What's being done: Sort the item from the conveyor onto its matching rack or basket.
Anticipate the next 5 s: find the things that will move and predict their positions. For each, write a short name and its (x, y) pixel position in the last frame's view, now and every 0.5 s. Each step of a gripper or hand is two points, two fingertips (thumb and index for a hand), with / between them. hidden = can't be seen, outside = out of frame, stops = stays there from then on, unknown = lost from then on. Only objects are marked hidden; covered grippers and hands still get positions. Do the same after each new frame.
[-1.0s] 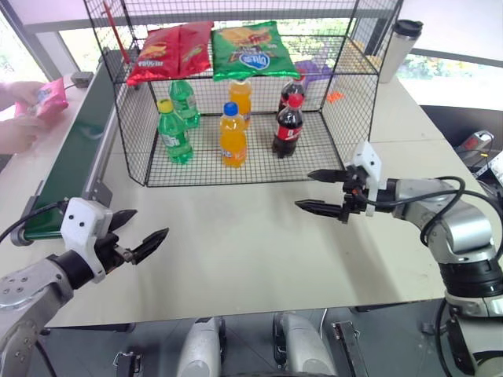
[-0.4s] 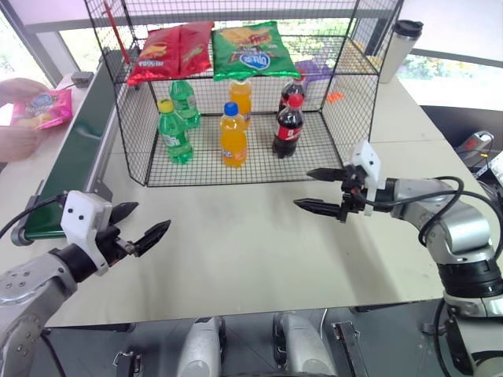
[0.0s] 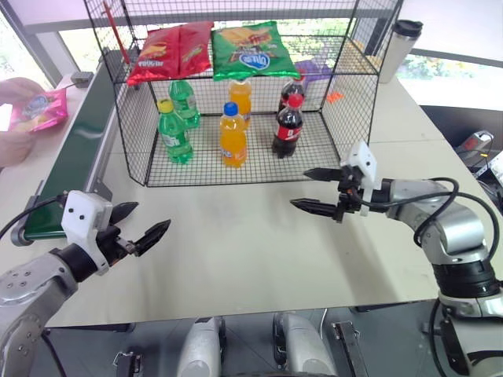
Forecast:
pink chip bag: (39, 111) (39, 93) (108, 63) (89, 92) (77, 118) (63, 150) (60, 167) (46, 167) (47, 125) (116, 83) (183, 77)
left gripper: (139, 203)/(171, 220) (138, 200)/(171, 217) (138, 197)/(171, 214) (83, 187)/(118, 199) (16, 185)/(30, 196) (28, 170)/(33, 193) (43, 169)/(45, 185) (14, 176)/(18, 181) (22, 127)/(24, 132) (67, 78)/(69, 82) (145, 76)/(148, 80)
right gripper: (303, 174)/(290, 201) (300, 174)/(288, 201) (299, 174)/(285, 201) (282, 154)/(272, 181) (250, 148)/(243, 183) (250, 150)/(243, 186) (252, 150)/(244, 185) (255, 149)/(244, 184) (264, 141)/(255, 172) (268, 136)/(263, 161) (256, 116)/(247, 138)
hand on the left: (29, 103)/(46, 93) (31, 80)/(46, 72) (99, 48)/(105, 35) outside outside outside outside outside outside outside outside
hand on the right: (21, 132)/(35, 137) (16, 110)/(25, 116) (85, 75)/(96, 83) outside outside outside outside outside outside outside outside

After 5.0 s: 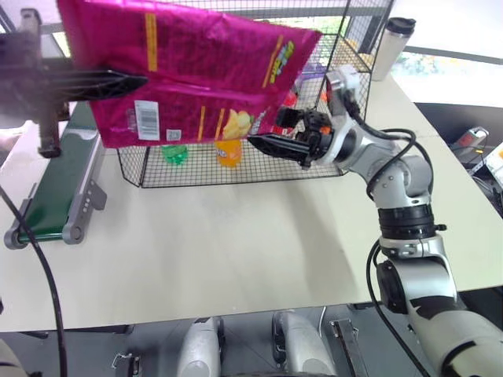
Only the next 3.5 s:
pink chip bag: (183, 77) (196, 95) (236, 98) (313, 72) (337, 34) (325, 26) (318, 38) (315, 50)
left gripper: (145, 76)/(148, 80) (158, 95)/(160, 99) (143, 97)/(154, 119) (139, 102)/(157, 125) (171, 110)/(194, 128) (180, 119)/(207, 134) (179, 126)/(207, 140) (180, 130)/(207, 144)
right gripper: (256, 116)/(247, 138) (239, 123)/(237, 128) (262, 123)/(260, 127) (320, 91)/(318, 96) (339, 41)/(337, 46) (324, 30)/(322, 35) (317, 35)/(316, 44) (321, 46)/(307, 86)

